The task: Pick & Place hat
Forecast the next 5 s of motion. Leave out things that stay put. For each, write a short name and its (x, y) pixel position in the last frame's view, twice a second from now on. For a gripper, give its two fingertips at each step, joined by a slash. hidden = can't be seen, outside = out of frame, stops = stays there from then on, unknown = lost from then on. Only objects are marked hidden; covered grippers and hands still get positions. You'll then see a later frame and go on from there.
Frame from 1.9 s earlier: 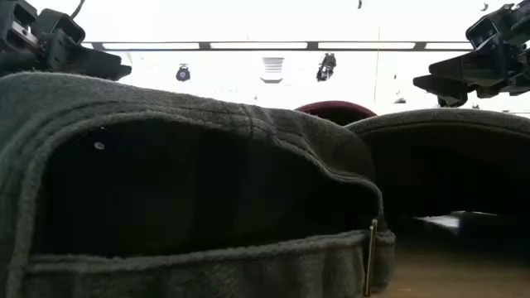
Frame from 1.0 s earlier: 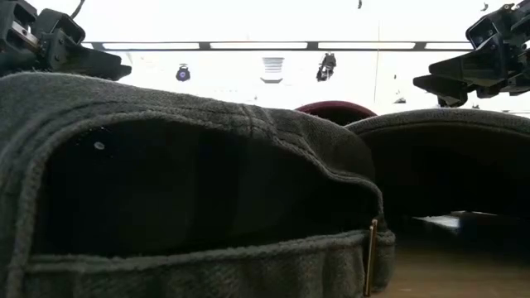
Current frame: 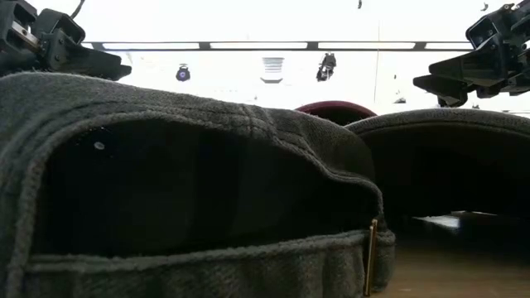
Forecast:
robot's right gripper: (429, 70)/(414, 81) (429, 69)/(414, 81) (429, 69)/(414, 81) (429, 69)/(414, 81) (429, 69)/(414, 81) (429, 69)/(414, 81) (427, 29)/(413, 55) (411, 37)/(405, 62) (400, 36)/(411, 65) (411, 19)/(402, 38) (366, 79)/(344, 77)

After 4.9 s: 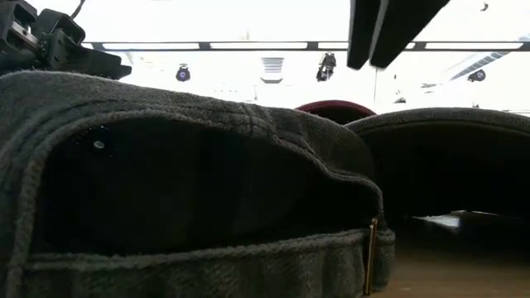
maroon baseball cap: (335, 156) (327, 163) (306, 164) hidden hidden (248, 102) (272, 151) (269, 154) (267, 156) hidden (258, 128)
grey baseball cap with brass buckle: (178, 197) (174, 198) (172, 200) (172, 200) (171, 196) (170, 193) (171, 193) (171, 192) (171, 192) (169, 192) (165, 193)
grey baseball cap: (443, 170) (431, 176) (422, 178) (418, 178) (421, 178) (424, 177) (424, 177) (424, 177) (424, 177) (422, 177) (419, 174)
robot's right gripper: (374, 68)/(352, 70) (351, 112)/(337, 98) (303, 124)/(304, 107) (251, 137)/(259, 126) (226, 53)/(227, 53) outside outside (263, 24)/(268, 45) (217, 98)/(238, 90) (238, 145)/(249, 122) (254, 128)/(255, 127)

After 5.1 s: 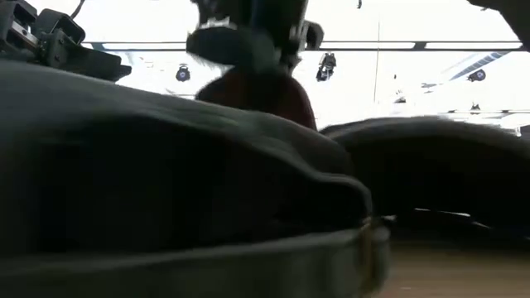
maroon baseball cap: (258, 128) (263, 29) (322, 72) (382, 116) hidden hidden hidden hidden (384, 152) stops
grey baseball cap with brass buckle: (164, 194) (132, 180) (132, 180) (132, 180) (132, 180) (132, 180) (132, 182) (132, 188) (132, 193) (163, 140) (201, 71)
grey baseball cap: (418, 174) (402, 157) (402, 157) (402, 157) (402, 157) (402, 157) (401, 159) (400, 166) (398, 172) (371, 178) (337, 183)
robot's left gripper: (125, 81)/(117, 74) (125, 81)/(117, 74) (125, 81)/(117, 74) (125, 81)/(117, 74) (125, 85)/(122, 71) (130, 56)/(126, 42) (99, 12)/outside (55, 126)/(45, 108) (102, 170)/(96, 157) (84, 122)/(73, 96) outside
robot's right gripper: (254, 111)/(255, 111) outside (337, 36)/(338, 36) (388, 88)/(389, 88) (373, 108)/(386, 107) (328, 34)/(351, 45) (334, 14)/(360, 34) outside/(315, 38) (29, 46)/(139, 144) (82, 177)/(156, 223) (159, 9)/(211, 65)

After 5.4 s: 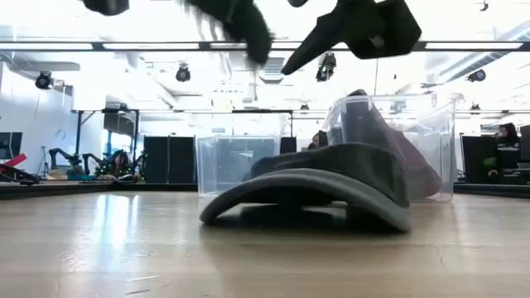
grey baseball cap with brass buckle: (232, 17) (243, 89) (226, 149) (213, 153) stops
grey baseball cap: (311, 187) (309, 186) (309, 186) (309, 186) (309, 186) (318, 185) (318, 185) (273, 187) (227, 184) (195, 185) (187, 190)
clear plastic bin: (239, 154) (239, 154) (229, 154) (222, 154) stops
robot's left gripper: outside (213, 25)/(213, 25) (224, 114)/(225, 113) (202, 73)/(206, 69) (175, 17)/(177, 10) (178, 12)/(181, 3) (144, 36)/(143, 24) (52, 95)/(48, 82) (47, 108)/(48, 95) (70, 167)/(82, 150) (79, 184)/(91, 168)
robot's right gripper: (233, 18)/(282, 69) (230, 38)/(285, 89) outside/(372, 36) outside (195, 116)/(265, 192) (267, 147)/(336, 196) (328, 37)/(374, 66) (207, 153)/(267, 189) (132, 53)/(168, 94) (198, 147)/(235, 166) (159, 178)/(201, 205)

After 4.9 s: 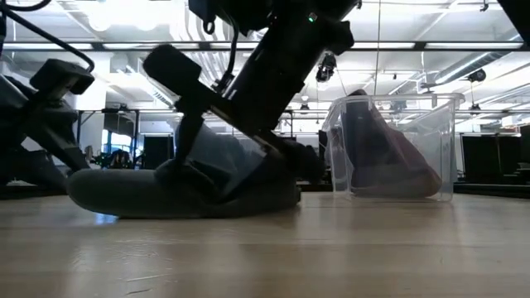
grey baseball cap: (186, 190) (189, 190) (188, 189) (177, 180) (169, 168) (178, 116) (191, 10) (200, 50) (205, 87) (210, 123) (213, 144)
robot's left gripper: (75, 187)/(88, 172) (68, 192)/(80, 177) (78, 173)/(89, 157) (90, 184)/(101, 168) (120, 125)/(122, 116) (129, 60)/(129, 59) outside (186, 45)/(186, 45) (218, 86)/(218, 86) (220, 126)/(220, 126) (214, 109)/(216, 107)
robot's right gripper: (166, 181)/(208, 206) (166, 181)/(207, 207) (166, 181)/(207, 207) (144, 162)/(183, 192) (128, 145)/(166, 179) (195, 8)/(234, 54) outside/(292, 31) outside/(294, 34) outside/(296, 33) (263, 0)/(300, 37) (267, 7)/(304, 42)

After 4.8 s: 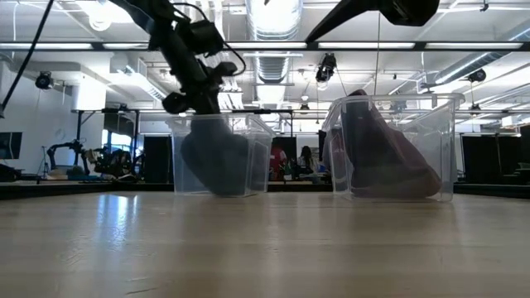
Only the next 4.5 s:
robot's left gripper: (219, 123)/(219, 123) (205, 105)/(212, 100) (181, 49)/(187, 40) outside outside outside outside (123, 8)/outside (126, 60)/(114, 41) (119, 83)/(107, 66)
robot's right gripper: (266, 5)/(303, 41) (268, 9)/(304, 44) (269, 4)/(305, 40) outside outside outside/(260, 12) (329, 1)/(324, 32) outside/(377, 29) (407, 25)/(393, 53) (408, 58)/(395, 82)

